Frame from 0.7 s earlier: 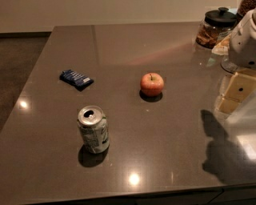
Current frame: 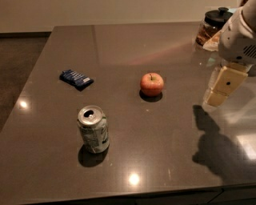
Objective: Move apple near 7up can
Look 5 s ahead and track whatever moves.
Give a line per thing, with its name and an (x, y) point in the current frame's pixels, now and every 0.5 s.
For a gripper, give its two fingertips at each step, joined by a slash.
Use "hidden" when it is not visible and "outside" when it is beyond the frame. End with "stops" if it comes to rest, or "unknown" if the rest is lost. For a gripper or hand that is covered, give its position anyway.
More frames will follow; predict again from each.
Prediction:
red apple: (152, 84) (152, 84) (152, 84) (152, 85) (151, 86) (151, 87) (150, 88) (147, 94) (139, 106) (131, 116) (125, 120)
robot gripper: (208, 108)/(205, 47) (192, 107)/(190, 53) (175, 107)/(176, 59) (162, 106)/(164, 64) (156, 102)/(158, 68) (149, 97)/(152, 72) (147, 99)/(149, 74) (145, 106)/(144, 79) (139, 119)/(135, 91) (132, 131)/(126, 100) (125, 134)/(119, 104)

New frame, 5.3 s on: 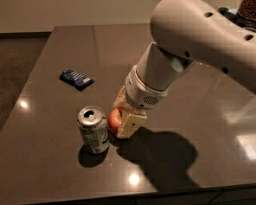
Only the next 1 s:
robot gripper: (122, 136)/(116, 105) (124, 142)/(116, 99) (126, 149)/(116, 92)

